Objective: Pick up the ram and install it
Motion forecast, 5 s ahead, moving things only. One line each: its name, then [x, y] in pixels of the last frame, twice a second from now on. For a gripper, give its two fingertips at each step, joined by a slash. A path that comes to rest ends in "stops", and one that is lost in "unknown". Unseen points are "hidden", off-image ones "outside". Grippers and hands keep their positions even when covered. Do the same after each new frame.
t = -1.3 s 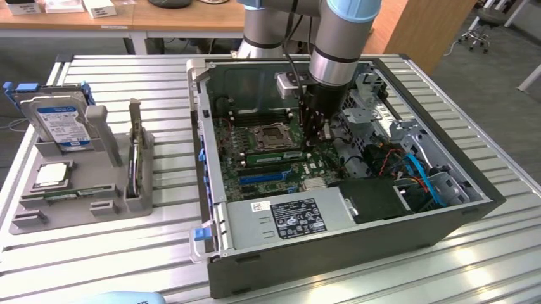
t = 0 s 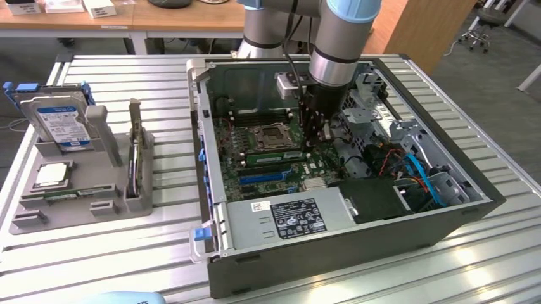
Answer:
gripper: [306, 151]/[306, 151] [306, 151]/[306, 151] [306, 151]/[306, 151] [306, 151]/[306, 151] [306, 150]/[306, 150] [307, 147]/[307, 147] [308, 145]/[308, 145] [308, 145]/[308, 145] [302, 146]/[302, 146] [295, 146]/[295, 146] [290, 147]/[290, 147]

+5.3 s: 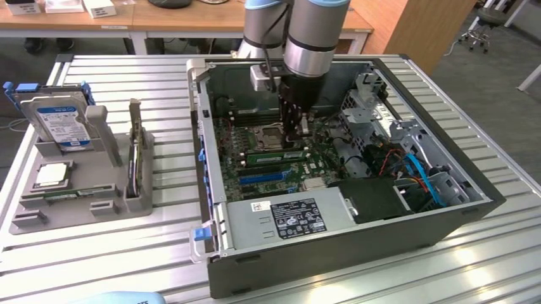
gripper: [287, 147]/[287, 147] [280, 147]/[280, 148] [275, 148]/[275, 148] [271, 148]/[271, 148] [268, 149]/[268, 149] stops

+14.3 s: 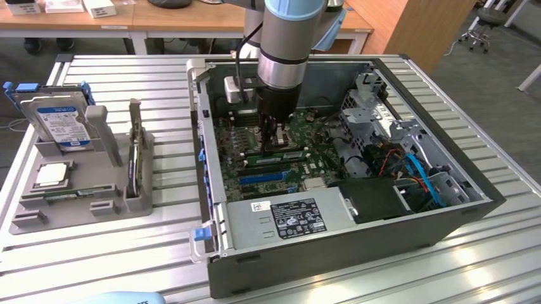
gripper: [266, 156]/[266, 156] [266, 155]/[266, 155] [267, 153]/[267, 153] [267, 150]/[267, 150] [267, 149]/[267, 149] [267, 149]/[267, 149] [267, 150]/[267, 150] [271, 150]/[271, 150] [279, 149]/[279, 149] stops

